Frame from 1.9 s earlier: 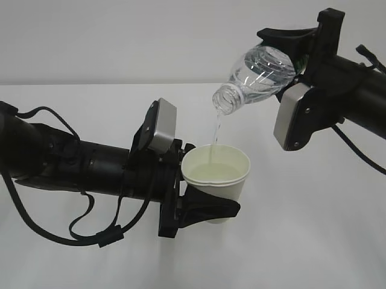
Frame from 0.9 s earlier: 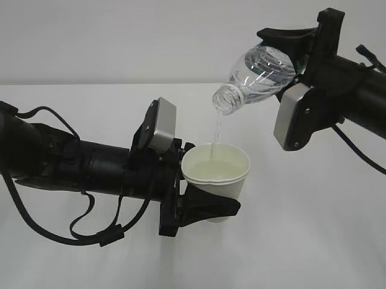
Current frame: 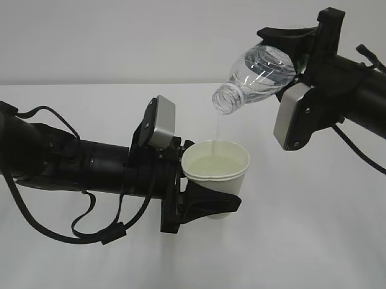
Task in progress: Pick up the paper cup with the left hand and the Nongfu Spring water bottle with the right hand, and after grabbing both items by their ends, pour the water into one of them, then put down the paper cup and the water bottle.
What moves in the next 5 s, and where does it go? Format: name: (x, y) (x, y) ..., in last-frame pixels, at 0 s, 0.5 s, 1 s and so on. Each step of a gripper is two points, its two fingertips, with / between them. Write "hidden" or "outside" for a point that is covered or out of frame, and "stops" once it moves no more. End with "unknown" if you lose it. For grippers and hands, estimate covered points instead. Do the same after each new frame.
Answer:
white paper cup: (215, 178) (215, 178) (215, 178) (215, 175) (214, 171) (214, 169) (214, 166) (213, 164) (212, 163) (208, 148) (193, 123)
clear water bottle with green label: (268, 69) (268, 68) (268, 67) (268, 67) (269, 65) (273, 58) (284, 41) (303, 21) (323, 15) (333, 17) (339, 22)
robot's left gripper: (231, 173)/(237, 200) (231, 174)/(237, 200) (230, 174)/(237, 200) (229, 172)/(236, 197) (228, 167)/(236, 191) (228, 165)/(237, 189) (227, 162)/(237, 185) (224, 161)/(235, 183) (224, 160)/(234, 181) (220, 150)/(233, 168) (204, 117)/(220, 131)
robot's right gripper: (259, 62)/(264, 35) (259, 62)/(264, 35) (259, 61)/(264, 34) (259, 61)/(264, 34) (258, 61)/(264, 34) (258, 61)/(266, 32) (267, 46)/(282, 17) (284, 35)/(305, 9) (297, 28)/(323, 7) (307, 26)/(334, 10) (309, 31)/(335, 17)

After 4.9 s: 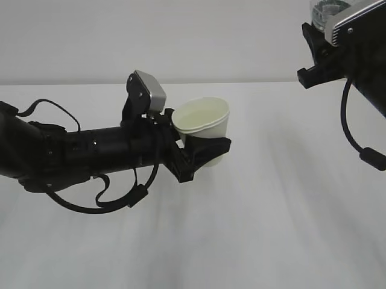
white paper cup: (203, 130) (161, 101) (127, 88) (93, 80) (68, 80) (63, 94) (61, 112) (62, 114) (63, 117) stops
clear water bottle with green label: (337, 21) (344, 25) (346, 28) (346, 31) (345, 35) (344, 37) (342, 41) (342, 42) (340, 45) stops
robot's left gripper: (211, 126)/(227, 143) (169, 98)/(186, 108) (133, 85)/(150, 93) (96, 80)/(115, 84) (68, 78)/(88, 81) (61, 97)/(81, 98) (57, 112)/(77, 112) (59, 113)/(79, 113) (60, 118)/(79, 118) (59, 117)/(81, 117) (56, 109)/(81, 110)
robot's right gripper: (308, 32)/(335, 17) (316, 34)/(343, 22) (319, 37)/(346, 26) (319, 41)/(346, 30) (317, 46)/(344, 35) (317, 49)/(343, 38) (315, 54)/(341, 43) (315, 54)/(341, 43) (314, 57)/(339, 46) stops

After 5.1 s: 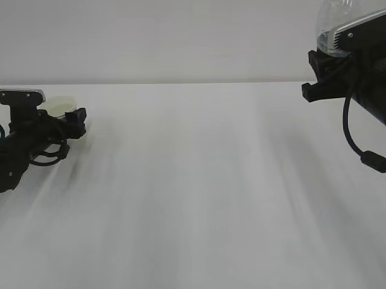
clear water bottle with green label: (339, 47) (341, 43) (347, 41) (354, 45) (348, 55) (342, 68) (339, 80) (334, 88) (327, 92) (319, 97) (313, 101)
robot's left gripper: (55, 111)/(81, 111) (47, 122)/(74, 122) (33, 126)/(62, 127) (24, 114)/(55, 116) (25, 106)/(55, 109) (26, 106)/(55, 109) (26, 107)/(55, 110) (26, 107)/(55, 110) (26, 106)/(56, 109) (27, 103)/(56, 107) (30, 104)/(58, 108)
robot's right gripper: (313, 59)/(338, 49) (315, 55)/(340, 45) (319, 54)/(345, 45) (327, 56)/(353, 52) (324, 64)/(350, 61) (314, 89)/(337, 86) (308, 96)/(330, 94) (313, 101)/(334, 100) (302, 106)/(321, 104) (296, 110)/(315, 108) (296, 110)/(314, 108)

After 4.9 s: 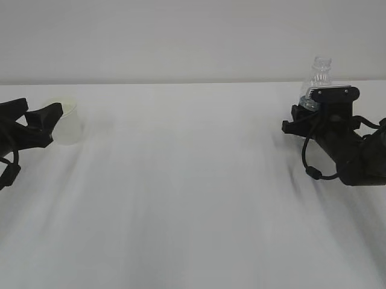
robot's left gripper: (29, 104)/(58, 107) (31, 104)/(59, 108) (31, 104)/(59, 108) (33, 104)/(61, 108) (34, 104)/(61, 109) (34, 103)/(61, 107) (36, 103)/(62, 107) (30, 94)/(57, 99) (4, 75)/(35, 82) outside outside
robot's right gripper: (295, 111)/(314, 109) (297, 106)/(316, 104) (297, 105)/(316, 103) (295, 107)/(318, 104) (293, 109)/(319, 106) (290, 116)/(317, 113) (296, 123)/(324, 120) (308, 122)/(340, 118) (320, 104)/(355, 99) (330, 81)/(367, 73) (354, 55)/outside

